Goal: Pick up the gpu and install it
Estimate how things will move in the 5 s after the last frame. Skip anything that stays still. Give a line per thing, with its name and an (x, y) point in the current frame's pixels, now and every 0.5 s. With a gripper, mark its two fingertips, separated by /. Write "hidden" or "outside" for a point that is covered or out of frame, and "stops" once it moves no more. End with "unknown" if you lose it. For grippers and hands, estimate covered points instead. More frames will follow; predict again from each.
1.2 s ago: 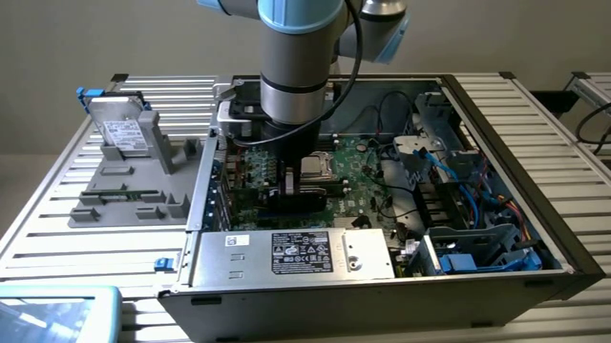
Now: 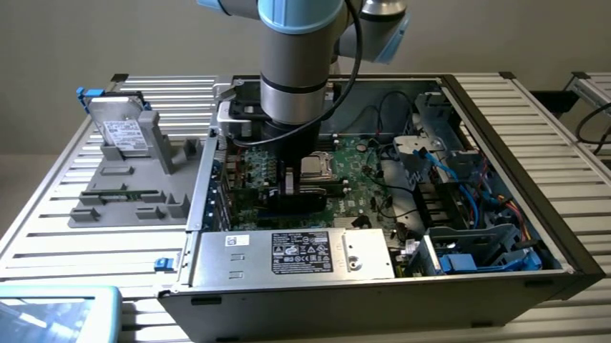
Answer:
gripper: (284, 196)/(284, 205) (284, 196)/(284, 205) (284, 196)/(284, 205) (284, 196)/(284, 205) (284, 196)/(284, 205) (283, 196)/(284, 205) (283, 192)/(284, 206) (283, 186)/(284, 202) (283, 177)/(284, 193) (283, 169)/(284, 185) (283, 168)/(284, 184)

